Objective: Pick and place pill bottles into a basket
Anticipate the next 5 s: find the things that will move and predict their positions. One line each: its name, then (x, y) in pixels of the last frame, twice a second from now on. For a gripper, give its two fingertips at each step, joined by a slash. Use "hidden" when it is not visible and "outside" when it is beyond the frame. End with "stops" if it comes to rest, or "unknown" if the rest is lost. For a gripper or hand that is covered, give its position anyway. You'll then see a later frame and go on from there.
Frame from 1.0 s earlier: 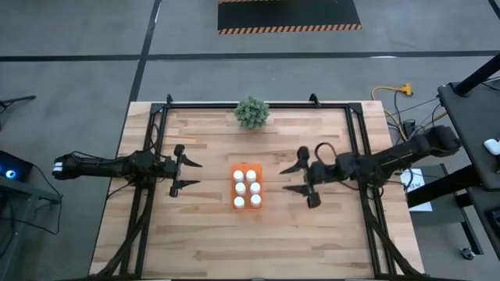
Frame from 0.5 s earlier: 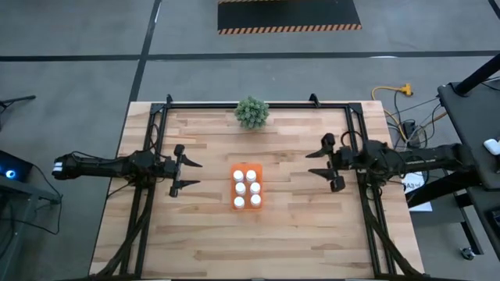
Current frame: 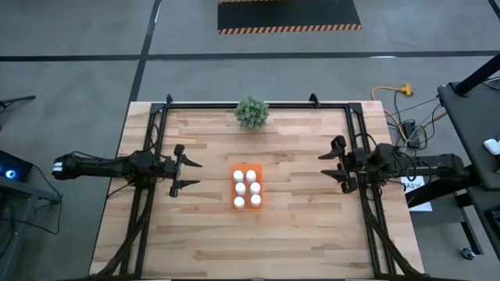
right gripper: (318, 158)/(320, 171) (326, 161)/(330, 175) (320, 165)/(323, 178) (315, 167)/(318, 180) stops

